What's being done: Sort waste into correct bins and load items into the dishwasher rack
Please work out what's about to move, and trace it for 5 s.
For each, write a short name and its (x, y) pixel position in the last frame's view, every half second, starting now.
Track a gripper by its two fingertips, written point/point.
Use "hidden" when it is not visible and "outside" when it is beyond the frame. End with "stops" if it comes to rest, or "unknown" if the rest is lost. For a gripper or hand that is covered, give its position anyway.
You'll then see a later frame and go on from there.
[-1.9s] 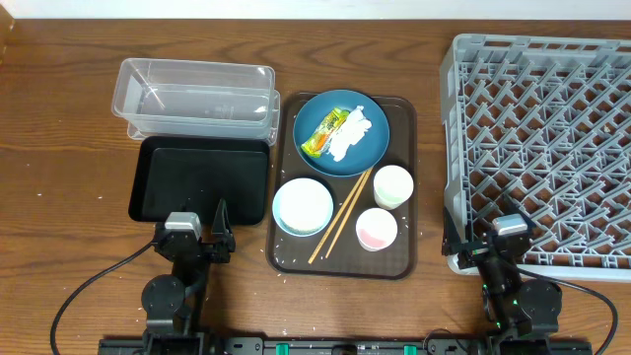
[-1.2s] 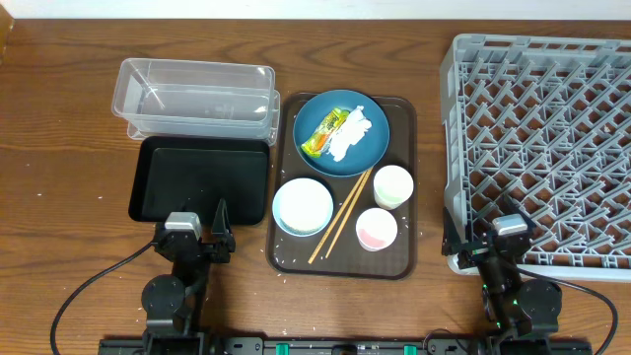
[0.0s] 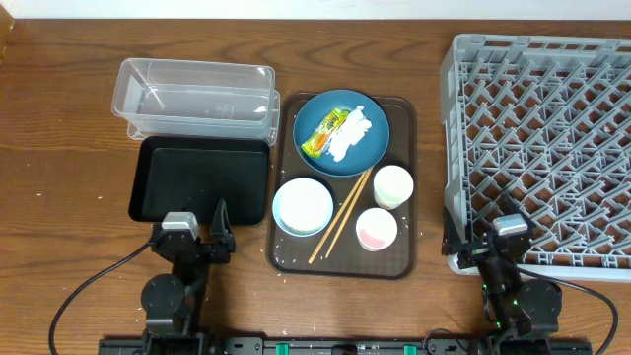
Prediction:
crumpled white napkin: (349, 133) (349, 133) (349, 133) (349, 133) (349, 133) hidden hidden hidden hidden (249, 105) (249, 105)
left gripper: (221, 199)/(183, 200) (219, 201)/(192, 198) (226, 177)/(201, 172) (286, 142)/(263, 133) (342, 137)/(326, 125) (337, 130)/(326, 120) (307, 110)/(298, 103) (262, 106)/(253, 99) (297, 121)/(284, 107) (333, 135)/(322, 123) (337, 134)/(329, 125)
right gripper: (446, 208)/(504, 194) (453, 193)/(501, 186) (455, 177)/(497, 172) (455, 170)/(495, 166) stops

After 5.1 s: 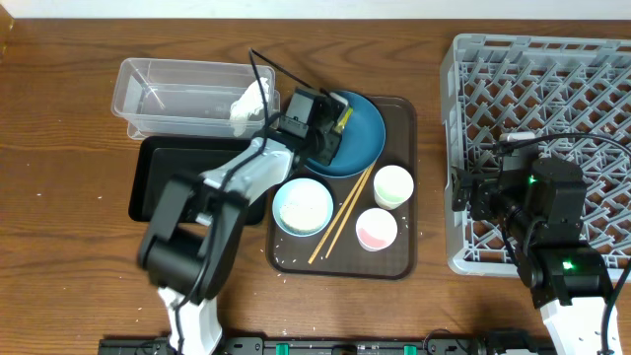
yellow snack wrapper: (332, 127) hidden (225, 98) hidden (220, 102) stops
light blue bowl: (303, 207) (303, 207) (303, 207) (303, 207) (303, 207) (303, 207) (280, 196) (244, 177) (228, 171) (222, 171) (216, 171)
white rice: (303, 207) (303, 207) (303, 207) (303, 207) (303, 207) (303, 207) (280, 196) (243, 178) (224, 180) (213, 187) (201, 195)
left gripper: (336, 133)/(328, 124) (273, 105)/(264, 97) (254, 107)/(240, 95) (266, 145)/(247, 132) (316, 183)/(296, 173) (335, 206)/(321, 199) (312, 200)/(302, 195) (274, 180)/(265, 176) (248, 165)/(240, 163) (230, 159)/(223, 162) (213, 153)/(207, 161)

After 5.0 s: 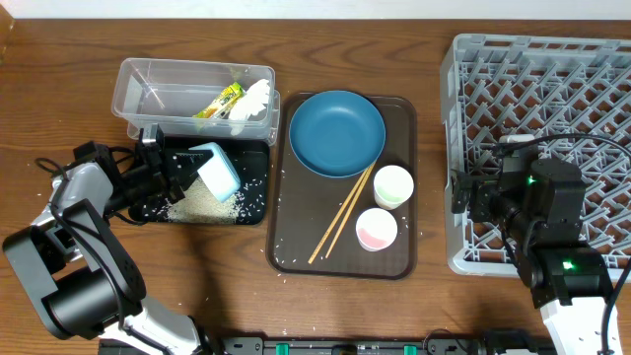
light blue bowl: (216, 171) (214, 170) (223, 174) (271, 185) (298, 192) (299, 194) hidden hidden (299, 194) stops
pale pink cup: (376, 230) (376, 230) (376, 230) (376, 230) (376, 230) (376, 230) (374, 229) (365, 207) (352, 128) (372, 150) (380, 158)
left gripper: (213, 153)/(207, 161) (214, 154)/(207, 161) (226, 159)/(219, 166) (290, 185)/(283, 184) (331, 201)/(321, 196) (341, 207)/(327, 199) (365, 225)/(352, 224) (353, 200)/(346, 203) (336, 125)/(331, 131) (350, 143)/(345, 151) (358, 149)/(352, 157)
right gripper: (454, 173)/(495, 169) (454, 174)/(495, 170) (454, 174)/(495, 170) (454, 174)/(495, 170) (454, 174)/(495, 170) (454, 174)/(495, 170) (454, 174)/(495, 170) (445, 175)/(487, 167) (405, 179)/(446, 152) (390, 180)/(410, 133) (378, 183)/(391, 138)

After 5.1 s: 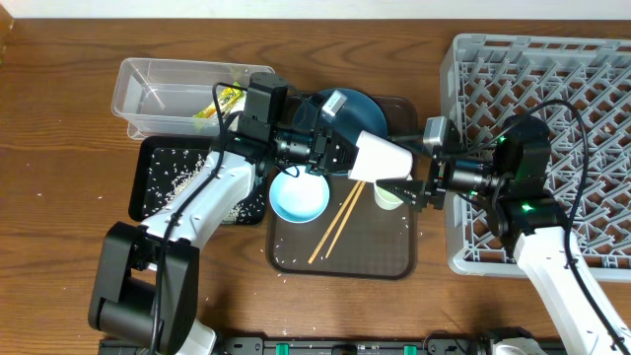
pale pink cup: (381, 159) (380, 160) (397, 142) (532, 108) hidden hidden hidden hidden hidden hidden hidden
pale green cup: (392, 186) (392, 186) (392, 186) (392, 186) (392, 186) (392, 186) (392, 186) (392, 186) (392, 186) (384, 181) (375, 175)
left gripper: (359, 150)/(353, 158) (360, 147)/(353, 161) (337, 164)/(329, 176) (271, 157)/(262, 177) (264, 157)/(256, 177) (264, 157)/(256, 177) (283, 153)/(274, 173) (302, 148)/(292, 168) (322, 143)/(310, 164) (342, 156)/(332, 170) (362, 170)/(354, 176)
right gripper: (377, 183)/(389, 139) (377, 182)/(391, 144) (392, 159)/(410, 129) (524, 126)/(536, 97) outside outside outside outside (553, 111)/(562, 91) (542, 117)/(552, 92) (529, 123)/(541, 94)

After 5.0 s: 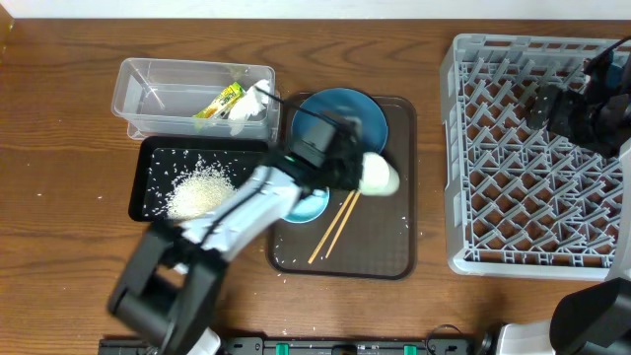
pale green cup: (375, 175) (341, 126) (348, 137) (348, 138) (411, 121) (565, 117) (627, 166) (625, 181) (623, 176) stops
left gripper: (364, 171)/(356, 177) (326, 128)/(321, 134) (325, 134)/(321, 142) (324, 133)/(320, 146) (301, 138)/(296, 160) (255, 151)/(250, 173) (237, 151)/(236, 173) stops
right gripper: (528, 123)/(540, 94) (443, 138)/(465, 106) (358, 176)/(377, 123) (351, 162)/(365, 119) (409, 139)/(425, 105) (553, 130)/(567, 101) (610, 164)/(626, 142) (602, 164)/(619, 143) (586, 145)/(603, 118) (583, 140)/(600, 111) (594, 151)/(609, 122)

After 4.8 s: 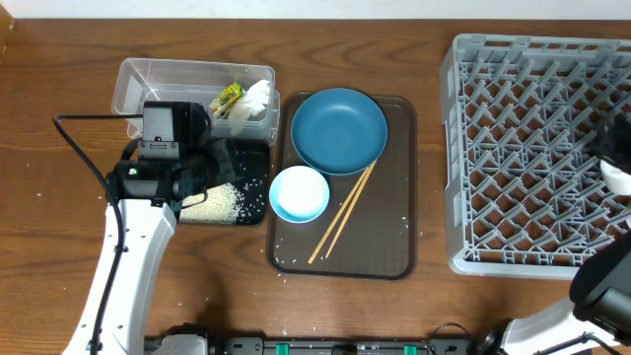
dark blue plate: (339, 131) (339, 131) (339, 131) (340, 131) (343, 131) (429, 64) (562, 15) hidden hidden hidden (625, 61)
right gripper: (594, 151)/(609, 122) outside (545, 103)/(559, 79) (452, 117)/(463, 104) (379, 124)/(387, 120) (459, 71)/(467, 65) (567, 57)/(576, 52) (578, 60)/(587, 55) (589, 62)/(599, 57) (596, 61)/(609, 52) (606, 61)/(621, 41)

